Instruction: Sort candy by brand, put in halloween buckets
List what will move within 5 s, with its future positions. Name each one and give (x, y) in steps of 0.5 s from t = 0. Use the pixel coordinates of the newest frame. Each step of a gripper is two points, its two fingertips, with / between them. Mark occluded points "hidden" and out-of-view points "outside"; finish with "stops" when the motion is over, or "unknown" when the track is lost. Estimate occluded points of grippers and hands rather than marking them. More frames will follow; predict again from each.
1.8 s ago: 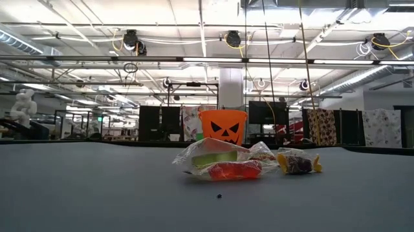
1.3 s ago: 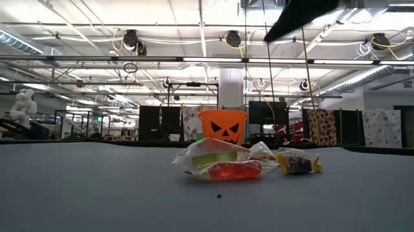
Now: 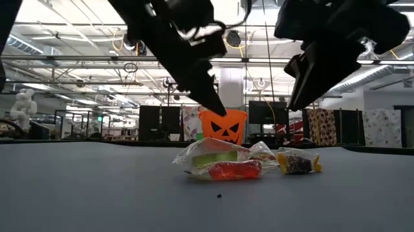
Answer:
robot's left gripper: (221, 111)/(223, 112) (226, 137)/(232, 139) (224, 155)/(231, 157) (225, 159)/(227, 160) (224, 107)/(225, 106) outside outside outside outside outside outside
robot's right gripper: (298, 108)/(292, 110) (303, 107)/(297, 109) (303, 107)/(297, 109) (302, 107)/(296, 109) (302, 107)/(296, 109) (298, 104)/(292, 106) (293, 100)/(287, 103) (292, 100)/(287, 103) (291, 99)/(286, 101) (291, 99)/(286, 101) (275, 88)/(271, 92)

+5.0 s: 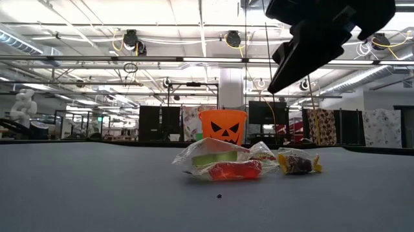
robot's left gripper: outside outside outside outside outside outside outside outside (143, 12)/(129, 4) (148, 36)/(137, 32) (148, 35)/(136, 30)
robot's right gripper: (275, 88)/(271, 92) (272, 75)/(267, 80) (284, 59)/(269, 74) (266, 81)/(252, 92) (255, 65)/(241, 79) outside (216, 17)/(207, 35) (277, 42)/(256, 58) (252, 60)/(239, 76) (250, 130)/(240, 133) (244, 156)/(238, 155)

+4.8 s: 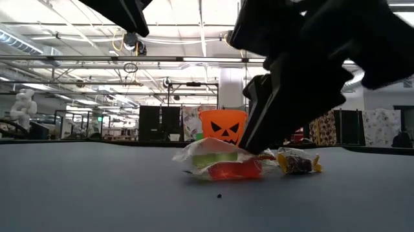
green candy in clear wrapper: (212, 156) (213, 152) (208, 97) hidden hidden hidden hidden hidden hidden hidden hidden
robot's left gripper: (147, 35)/(136, 31) (147, 35)/(136, 30) (147, 35)/(136, 31) (148, 34)/(136, 30) (149, 33)/(138, 28) (151, 31)/(140, 26) (157, 25)/(147, 19) (157, 25)/(147, 19) (164, 20)/(155, 14) (171, 18)/(164, 13) (172, 19)/(166, 16)
robot's right gripper: (250, 149)/(242, 149) (237, 160)/(237, 160) (223, 113)/(223, 113) outside outside outside outside outside outside (300, 52)/(288, 59) (272, 120)/(261, 120)

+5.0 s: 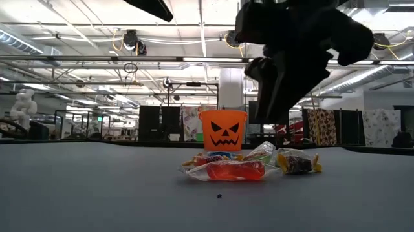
green candy in printed clear wrapper: (261, 155) (261, 155) (260, 154) (249, 122) (231, 27) hidden hidden hidden hidden hidden hidden
robot's right gripper: (272, 120)/(261, 120) (272, 138)/(258, 138) (266, 150)/(261, 150) (252, 121)/(252, 121) (246, 5)/(246, 5) outside outside outside outside outside outside

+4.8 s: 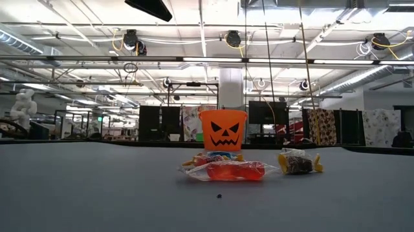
red candy with yellow wrapper ends: (211, 161) (211, 161) (211, 161) (211, 161) (211, 161) (211, 161) (210, 161) (208, 158) (208, 142) hidden hidden
robot's left gripper: (171, 19)/(166, 14) (172, 19)/(166, 15) (191, 1)/outside (211, 80)/(216, 75) (200, 112)/(209, 109) (197, 119)/(213, 120) (202, 157)/(219, 164) (208, 166)/(215, 171) (206, 159)/(209, 162) (190, 12)/(192, 10) outside
robot's right gripper: outside outside (311, 15)/(310, 19) (305, 55)/(301, 55) (301, 60)/(298, 58) (293, 56)/(291, 55) (287, 56)/(286, 54) stops

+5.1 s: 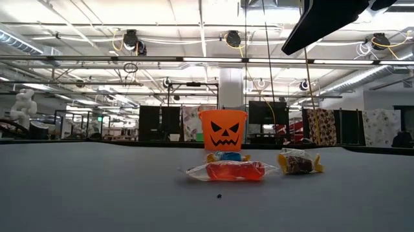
robot's left gripper: outside outside outside outside outside outside (144, 30)/(148, 24) (205, 100)/(216, 98) (222, 149)/(237, 151) (227, 161)/(236, 163) (225, 151)/(227, 152)
robot's right gripper: (285, 53)/(284, 53) (285, 53)/(283, 52) (284, 52)/(282, 52) (280, 51)/(279, 50) (277, 53)/(276, 52) (269, 50)/(269, 50) (269, 52)/(268, 51) (279, 60)/(278, 59) stops

